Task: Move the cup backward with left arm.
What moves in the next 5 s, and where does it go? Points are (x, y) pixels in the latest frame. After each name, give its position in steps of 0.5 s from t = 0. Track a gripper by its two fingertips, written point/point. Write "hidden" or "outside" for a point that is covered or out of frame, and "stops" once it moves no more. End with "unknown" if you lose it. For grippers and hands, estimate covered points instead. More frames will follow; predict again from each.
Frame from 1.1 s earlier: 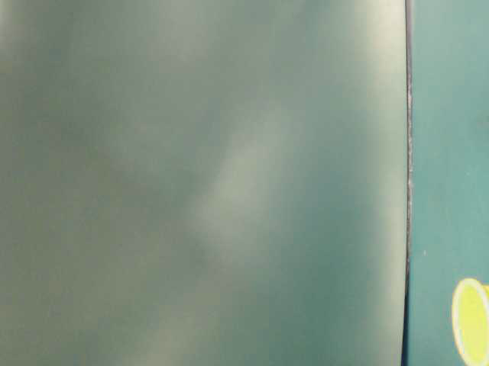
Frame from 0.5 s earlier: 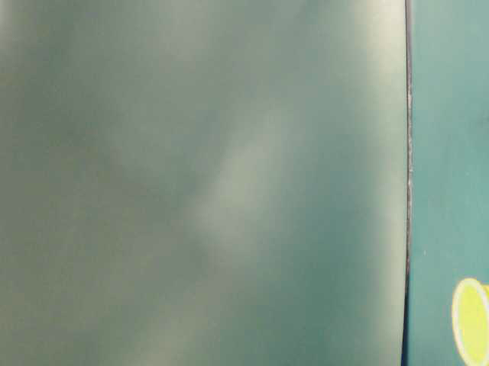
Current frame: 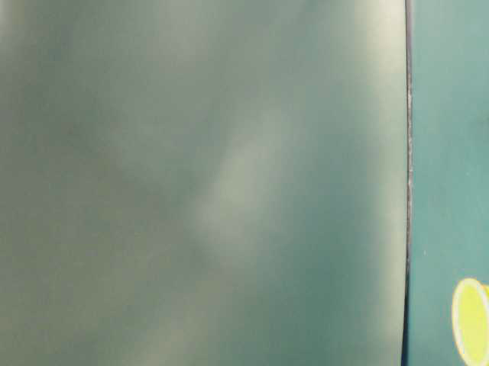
yellow plastic cup: (474, 323) (474, 323) (474, 323) (474, 321) (474, 318) (473, 314) (470, 304) (465, 294) (445, 278) (422, 254) (397, 251)
black robot gripper: outside outside outside outside outside (487, 349)/(476, 309) (487, 331)/(468, 300) (485, 308)/(457, 291) (464, 263)/(431, 271) (432, 236)/(410, 249) (403, 230)/(389, 243)

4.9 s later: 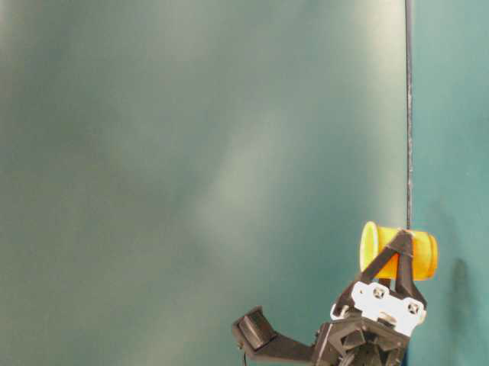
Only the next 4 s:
yellow plastic cup: (399, 252) (385, 242) stops
black robot gripper: (405, 232)/(390, 245) (390, 222)/(381, 235) stops

